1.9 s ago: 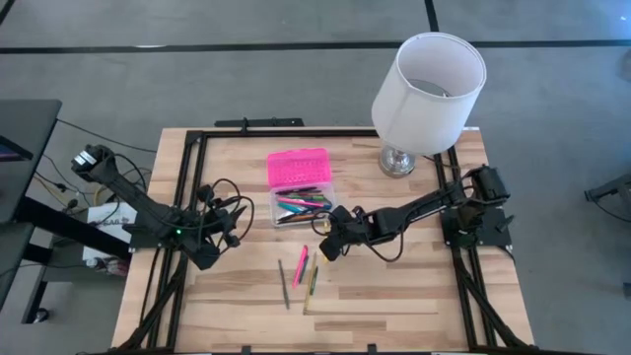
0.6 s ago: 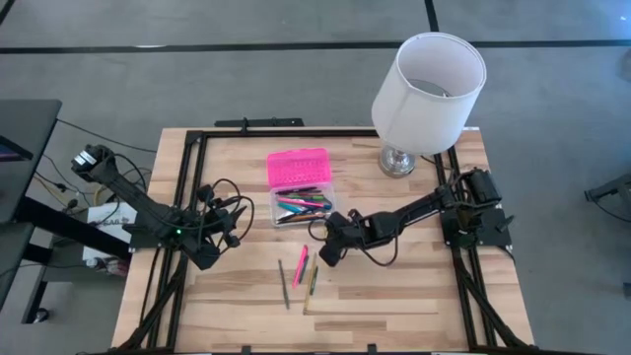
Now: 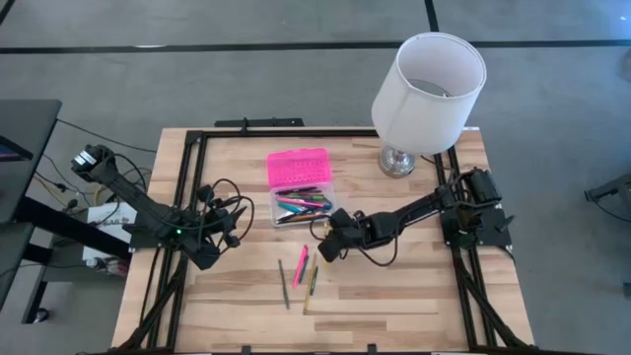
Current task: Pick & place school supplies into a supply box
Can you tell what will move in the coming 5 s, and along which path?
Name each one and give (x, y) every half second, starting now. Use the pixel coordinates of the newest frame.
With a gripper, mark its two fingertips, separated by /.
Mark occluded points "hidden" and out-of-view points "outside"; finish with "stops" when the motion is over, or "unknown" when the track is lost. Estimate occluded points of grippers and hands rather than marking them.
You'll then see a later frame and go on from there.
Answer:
yellow marker: (326, 243) (326, 243) hidden hidden hidden hidden hidden (344, 246) stops
robot's right gripper: (326, 236)/(334, 230) (323, 240)/(329, 234) (333, 243)/(336, 239) (342, 255)/(343, 251) (346, 256)/(346, 253) (346, 255)/(346, 251) (344, 254)/(344, 250) (341, 254)/(341, 250) stops

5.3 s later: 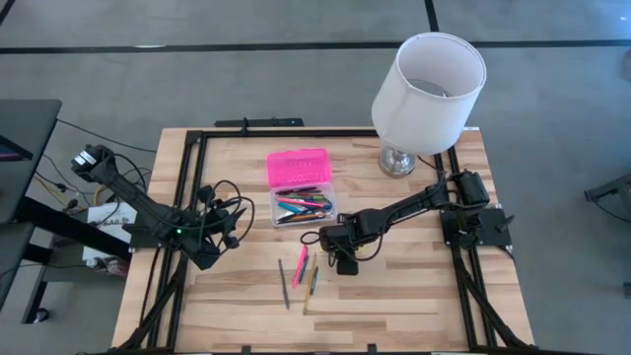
yellow marker: (344, 246) (344, 246) (344, 246) hidden hidden (304, 196) stops
robot's left gripper: (243, 200)/(246, 207) (243, 200)/(246, 207) (243, 200)/(246, 207) (243, 200)/(246, 207) (243, 200)/(246, 207) (243, 200)/(246, 207) (243, 200)/(246, 207) (243, 201)/(246, 208) (249, 210)/(252, 218) (271, 241)/(270, 249) (281, 276)/(277, 282)
robot's right gripper: (341, 255)/(341, 247) (343, 253)/(343, 249) (343, 251)/(343, 251) (334, 249)/(334, 248) (315, 224)/(315, 223) (307, 201)/(307, 200) (305, 199)/(305, 194) (305, 214)/(304, 209) (313, 211)/(312, 207) (335, 227)/(334, 223) (351, 241)/(349, 238)

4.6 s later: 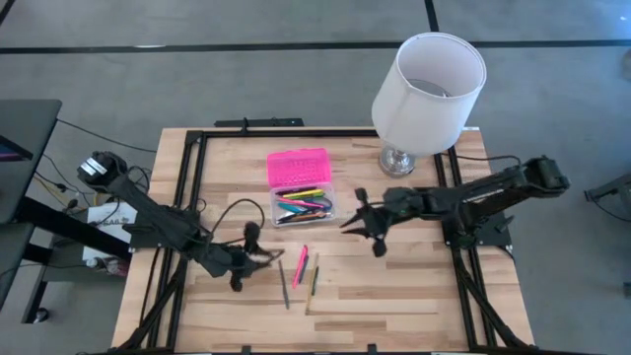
robot's left gripper: (275, 256)/(273, 264) (283, 277)/(279, 283) (289, 278)/(284, 284) (286, 274)/(281, 279) (281, 280)/(278, 283) (276, 284)/(274, 287) (275, 283)/(273, 287) (281, 285)/(277, 291) (288, 290)/(284, 296) (285, 287)/(281, 293) (282, 287)/(280, 290)
robot's right gripper: (340, 232)/(339, 228) (351, 243)/(349, 239) stops

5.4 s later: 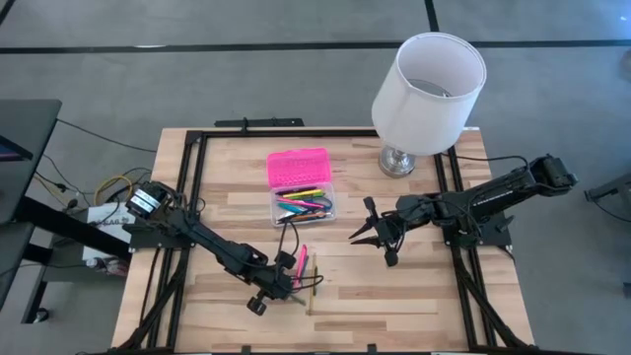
long gray pen: (284, 292) (275, 284) hidden hidden hidden (297, 211) stops
robot's left gripper: (281, 288)/(280, 289) (274, 280)/(273, 281) (274, 264)/(274, 265) (284, 240)/(284, 241) (298, 199)/(298, 200) (303, 193)/(303, 194) (294, 188)/(295, 192) (294, 202)/(293, 210) (276, 241)/(274, 249) (270, 248)/(268, 255) (270, 248)/(269, 255)
robot's right gripper: (351, 243)/(349, 239) (351, 243)/(349, 239) (351, 243)/(350, 239) (351, 243)/(350, 240) (351, 243)/(350, 240) (353, 244)/(351, 240) (353, 244)/(351, 240) (352, 244)/(350, 240) (338, 245)/(337, 242) (322, 276)/(320, 272) (315, 284)/(313, 281)

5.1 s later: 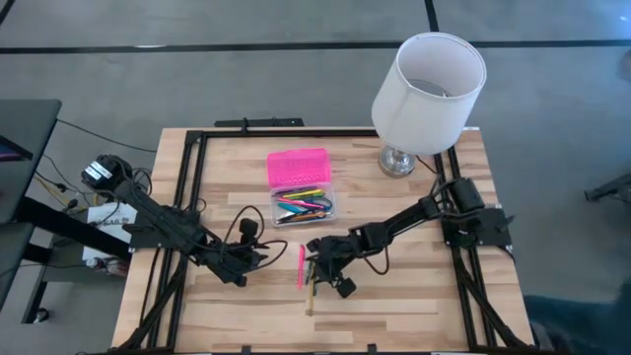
yellow wooden pencil: (313, 284) (313, 284) (313, 284) (315, 283) (328, 279) (336, 277) stops
robot's right gripper: (314, 284)/(312, 281) (313, 283)/(311, 279) (314, 281)/(312, 277) (312, 283)/(310, 280) (317, 283)/(316, 279) (323, 280)/(322, 277) (368, 264)/(369, 261) (418, 263)/(421, 261) (422, 267)/(425, 265) (433, 284)/(437, 283) (449, 271)/(450, 271)

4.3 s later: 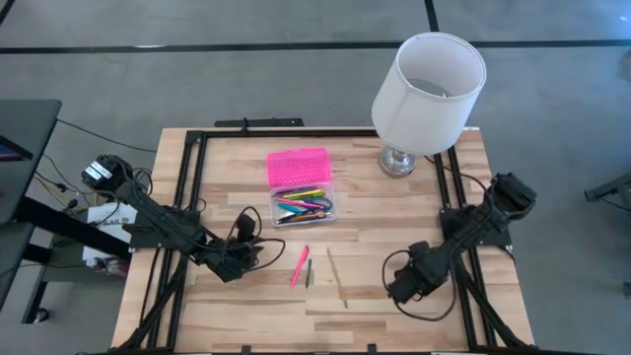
robot's right gripper: (431, 278)/(435, 277) (444, 276)/(446, 275) (455, 268)/(455, 268) (452, 271)/(452, 271) (453, 271)/(453, 271) (448, 267)/(448, 267) (452, 266)/(452, 266) (452, 269)/(452, 269) (445, 268)/(446, 268) (445, 268)/(450, 266) (447, 270)/(453, 268)

